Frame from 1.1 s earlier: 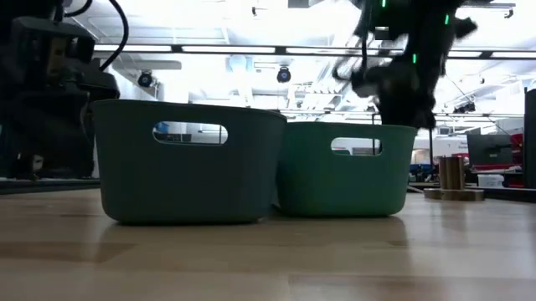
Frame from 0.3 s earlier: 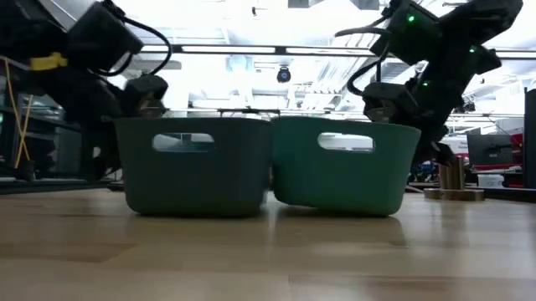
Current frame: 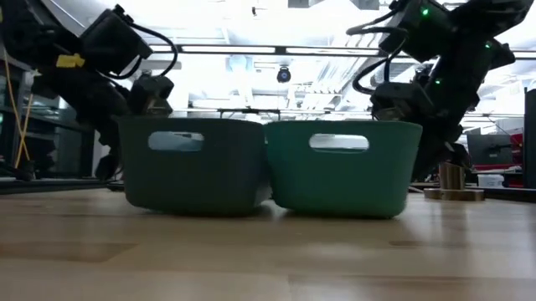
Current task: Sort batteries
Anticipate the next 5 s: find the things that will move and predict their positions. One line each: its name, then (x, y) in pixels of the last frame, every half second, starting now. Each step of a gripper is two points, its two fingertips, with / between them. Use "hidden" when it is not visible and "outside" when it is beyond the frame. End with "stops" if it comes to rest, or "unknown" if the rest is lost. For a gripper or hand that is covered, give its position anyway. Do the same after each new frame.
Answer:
dark gray plastic basket: (194, 166) (209, 163) stops
green plastic basket: (343, 168) (348, 170) (348, 171) (348, 171) (348, 171) (348, 171) (351, 170) stops
robot's left gripper: (177, 177)/(177, 176) (180, 167)/(180, 167) (179, 168)/(179, 168) (171, 178)/(171, 178) (169, 179)/(169, 179) (170, 178)/(170, 178) (172, 174)/(172, 174) (173, 174)/(173, 174) (173, 172)/(173, 172) (165, 109)/(165, 109) (164, 52)/(164, 52)
robot's right gripper: (392, 189)/(392, 189) (382, 184)/(382, 184) (408, 179)/(408, 179) (353, 131)/(353, 131) (315, 179)/(326, 183) (331, 202)/(338, 201) (343, 169)/(343, 169) (356, 100)/(357, 100) (356, 107)/(362, 120) (379, 98)/(380, 101) (386, 60)/(386, 60)

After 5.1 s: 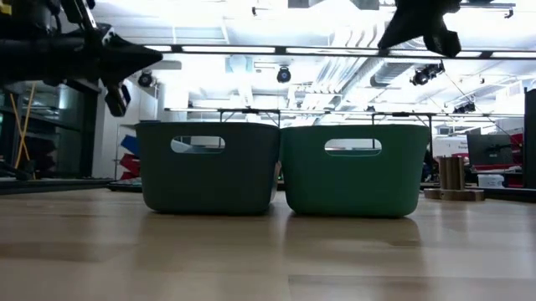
robot's left gripper: (163, 57)/(163, 57) (162, 56)/(162, 56) (162, 57)/(162, 57) (161, 56)/(161, 56) (144, 92)/(144, 92) (136, 74)/(136, 74) (128, 68)/(128, 68) stops
robot's right gripper: (381, 50)/(381, 50) (395, 92)/(395, 92) (398, 92)/(398, 92) (406, 117)/(406, 117) (407, 141)/(407, 141) (411, 117)/(411, 117) (416, 77)/(416, 77) (415, 82)/(415, 82) stops

